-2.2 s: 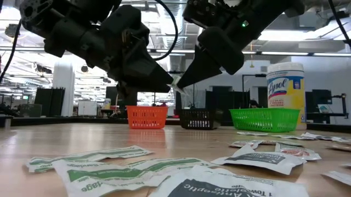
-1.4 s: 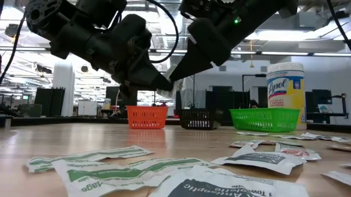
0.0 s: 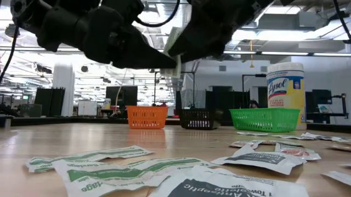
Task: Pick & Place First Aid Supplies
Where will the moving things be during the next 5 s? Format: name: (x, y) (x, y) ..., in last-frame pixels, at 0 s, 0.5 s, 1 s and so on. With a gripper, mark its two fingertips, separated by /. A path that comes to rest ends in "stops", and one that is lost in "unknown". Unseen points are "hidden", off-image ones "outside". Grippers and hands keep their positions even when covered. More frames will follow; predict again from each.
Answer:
green and white bandage packet: (173, 53) (174, 47) (175, 45) (176, 45) (176, 44) (180, 48) (217, 62) (264, 78) hidden hidden hidden
robot's left gripper: (177, 67)/(177, 67) (179, 60)/(179, 60) (180, 57)/(180, 57) (179, 59)/(179, 59) (179, 60)/(179, 60) (170, 79)/(169, 79) (169, 81)/(168, 81) (170, 79)/(169, 79) (172, 75)/(171, 74) (172, 75)/(171, 74) (168, 73)/(166, 69)
robot's right gripper: (170, 55)/(175, 63) (168, 51)/(169, 54) (172, 46)/(172, 46) (180, 27)/(180, 27) (180, 27)/(180, 27) (180, 27)/(180, 27) (230, 47)/(230, 47) (265, 65)/(265, 65) (268, 81)/(268, 81) (266, 85)/(270, 88) (246, 57)/(248, 61)

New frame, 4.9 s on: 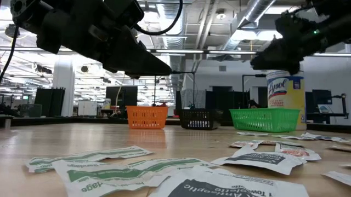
green and white bandage packet: (89, 158) (89, 158) (89, 158) (95, 156) (112, 148) (151, 107) (177, 73) (184, 51) (193, 47) (204, 58) (216, 75)
robot's left gripper: (171, 74)/(169, 72) (123, 97)/(108, 88) (136, 147)/(120, 148) (142, 157)/(127, 159) (138, 168)/(138, 169) (168, 102)/(168, 102) (178, 48)/(178, 48) (181, 32)/(181, 32) (191, 29)/(191, 29) (192, 33)/(192, 33) (192, 35)/(192, 35)
robot's right gripper: (250, 63)/(253, 67) (233, 51)/(233, 57) (207, 47)/(210, 53) (205, 60)/(209, 63) (206, 60)/(209, 64) (207, 56)/(207, 64) (203, 49)/(204, 60) (199, 36)/(200, 51) (186, 29)/(188, 46) (182, 50)/(183, 54) (191, 53)/(191, 53)

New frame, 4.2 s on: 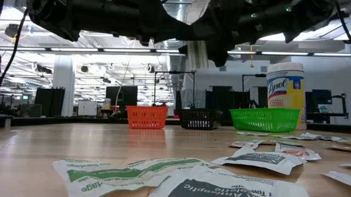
green and white bandage packet: (197, 48) (209, 64) (221, 81) (240, 84) (257, 101) hidden hidden hidden hidden hidden hidden
green and white bandage packet: (129, 174) (129, 174) (129, 174) (129, 174) (129, 174) (129, 174) (129, 174) (134, 174) (151, 170) (177, 102) (186, 58)
antiseptic towelette packet: (228, 187) (228, 187) (228, 187) (228, 187) (228, 187) (228, 187) (228, 187) (227, 186) (233, 188) stops
robot's left gripper: (193, 32)/(193, 32) (192, 34)/(192, 34) (192, 34)/(192, 34) (193, 37)/(193, 37) (190, 45)/(190, 45) (190, 46)/(190, 46) (170, 31)/(169, 30) (119, 116)/(70, 101) (124, 178)/(83, 193) (155, 121)/(155, 121) (182, 62)/(182, 62)
robot's right gripper: (176, 38)/(179, 50) (189, 51)/(189, 51) (203, 75)/(203, 75) (232, 86)/(232, 86) (256, 96)/(256, 96) (251, 94)/(254, 96) (232, 39)/(229, 47) (216, 52)/(210, 60) (212, 52)/(206, 61) (211, 54)/(207, 64) (193, 48)/(196, 61)

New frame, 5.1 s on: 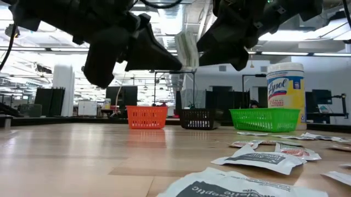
green and white bandage packet: (187, 51) (187, 52) (188, 52) (191, 47) (192, 41) (191, 34) (192, 32) (191, 35) (190, 38) (190, 38) (190, 30)
robot's left gripper: (181, 68)/(181, 68) (177, 68)/(177, 68) (186, 60)/(186, 61) (187, 59)/(187, 60) (185, 58)/(189, 57) (194, 61)/(198, 55) (201, 49)/(203, 42) (201, 51)/(201, 51) (199, 54)/(199, 54) (197, 58)/(197, 58) (194, 66)/(195, 63)
robot's right gripper: (195, 50)/(197, 63) (199, 57)/(201, 67) (184, 47)/(187, 57) (177, 49)/(177, 50) (180, 42)/(180, 42) (177, 30)/(177, 30) (178, 31)/(178, 31) (178, 31)/(178, 32) (178, 30)/(178, 33) (178, 29)/(178, 29) (176, 15)/(176, 15)

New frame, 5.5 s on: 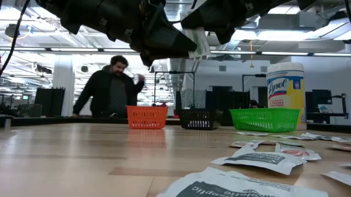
green and white bandage packet: (195, 36) (195, 35) (192, 33) (190, 28) (188, 24) (192, 11) (239, 57) (265, 91) (261, 102) hidden hidden
robot's left gripper: (194, 56)/(196, 50) (198, 45)/(200, 39) (200, 39)/(201, 34) (201, 39)/(201, 39) (199, 47)/(200, 47) (198, 51)/(198, 51) (198, 54)/(198, 53) stops
robot's right gripper: (183, 25)/(183, 25) (182, 24)/(182, 24) (179, 22)/(179, 22) (179, 19)/(179, 19) (177, 12)/(177, 12) outside (224, 49)/(224, 49) (252, 88)/(252, 88) (250, 101)/(250, 100) (246, 95)/(247, 94) (249, 64)/(250, 66)

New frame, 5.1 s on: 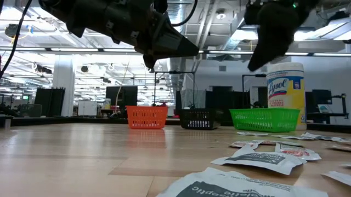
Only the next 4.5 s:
small white ointment packet: (252, 134) (252, 134) (249, 132) (214, 115) (156, 90) hidden hidden hidden hidden hidden
robot's left gripper: (198, 54)/(198, 53) (198, 46)/(198, 46) (197, 41)/(197, 40) (186, 4)/(186, 3) outside outside (185, 37)/(184, 36) (241, 88)/(240, 82) (245, 136)/(245, 135) (235, 151)/(235, 151)
robot's right gripper: (249, 69)/(250, 71) (250, 132)/(253, 131) (253, 138)/(254, 138) (188, 90)/(188, 91) (146, 80)/(146, 80) (147, 81)/(152, 82) (206, 35)/(206, 38) (259, 67)/(255, 73) (267, 66)/(261, 73) (267, 66)/(261, 73)

